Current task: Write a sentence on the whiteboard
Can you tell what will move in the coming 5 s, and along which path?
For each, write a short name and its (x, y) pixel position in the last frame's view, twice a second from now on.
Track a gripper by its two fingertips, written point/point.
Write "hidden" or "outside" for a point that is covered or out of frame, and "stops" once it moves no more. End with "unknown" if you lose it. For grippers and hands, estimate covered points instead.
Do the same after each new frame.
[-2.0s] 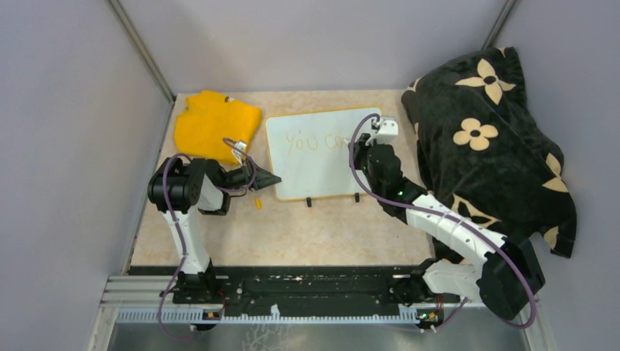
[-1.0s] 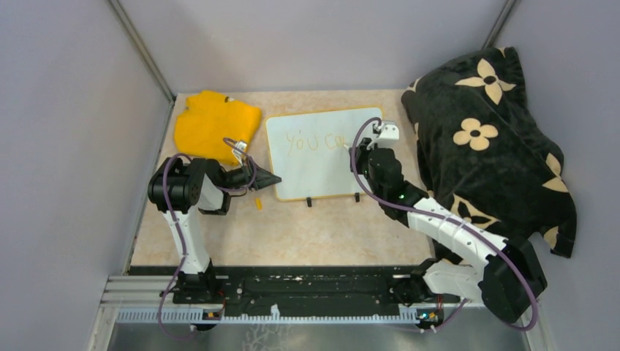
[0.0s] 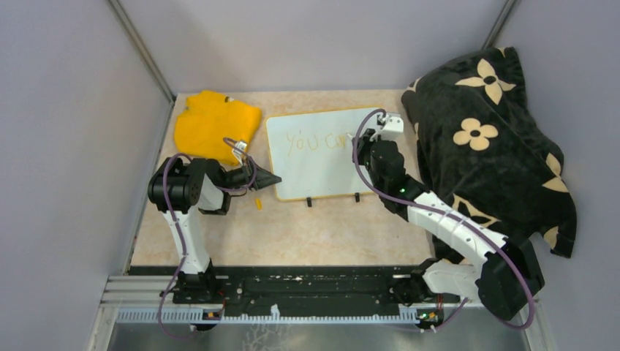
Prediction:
white marker pen: (357, 142) (363, 149) (367, 153) (336, 166) (319, 174) (309, 178) (310, 175) (310, 176) stops
robot's right gripper: (356, 138)/(358, 139) (362, 149)/(365, 149) (365, 150)/(367, 150) (332, 161)/(334, 161) (311, 181)/(313, 180) (304, 174)/(307, 173) (308, 170)/(310, 169) (308, 171)/(310, 170) (312, 181)/(314, 181) stops

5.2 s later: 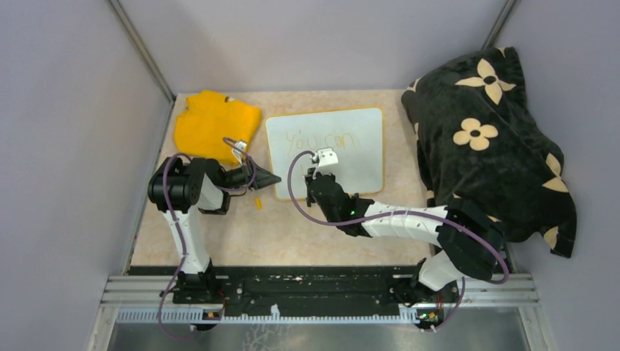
white marker pen: (309, 179) (312, 180) (314, 181) (318, 181) (322, 179) (322, 182) (324, 184) (326, 182) (323, 177) (323, 179) (329, 175)
robot's right gripper: (308, 178)/(311, 178) (303, 182)/(306, 181) (311, 186)/(313, 185) (319, 180)/(321, 179) (319, 178)/(322, 177) (318, 180)/(320, 180) (322, 184)/(324, 184) (324, 181)/(326, 181) (320, 175)/(323, 175) (318, 178)/(320, 177) (324, 173)/(326, 173)

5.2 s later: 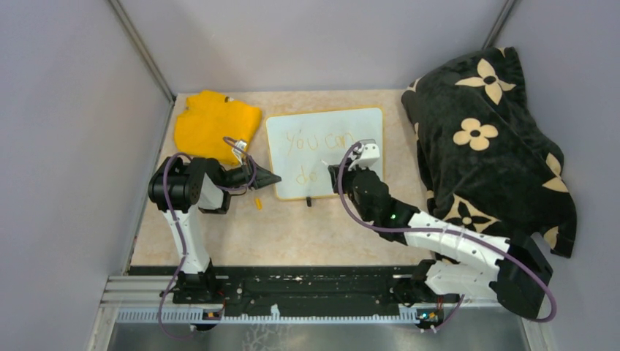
white marker pen: (333, 170) (335, 173) (336, 177) (334, 176) (333, 177) stops
robot's right gripper: (332, 166)/(334, 165) (342, 170)/(345, 170) (335, 176)/(337, 175) (331, 173)/(334, 173) (332, 174)/(334, 174) (332, 179)/(334, 179) stops

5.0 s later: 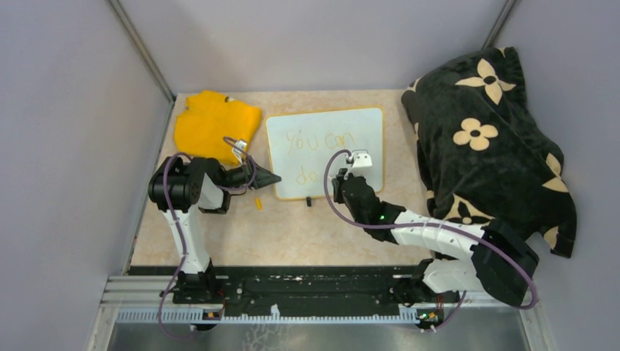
white marker pen: (337, 180) (342, 180) (341, 173) (341, 172) (342, 178) (344, 184) (345, 183) (345, 178) (347, 176) (350, 177) (352, 181)
robot's right gripper: (335, 179)/(337, 179) (339, 178)/(341, 177) (338, 166)/(340, 166) (338, 168)/(340, 168) (340, 177)/(342, 177) (341, 184)/(343, 184) (341, 183)/(343, 183) (341, 177)/(344, 177) (345, 173)/(347, 173) (347, 175)/(349, 175) (350, 182)/(352, 182)

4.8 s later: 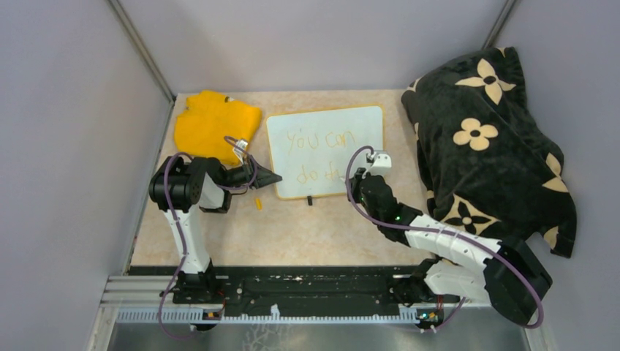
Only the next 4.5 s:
white marker pen: (352, 182) (351, 178) (351, 173) (351, 170) (353, 169) (355, 171) (356, 177) stops
robot's right gripper: (349, 180)/(351, 180) (352, 180)/(354, 180) (349, 169)/(351, 169) (350, 166)/(352, 166) (351, 166)/(353, 166) (353, 164)/(355, 164) (354, 175)/(356, 175) stops

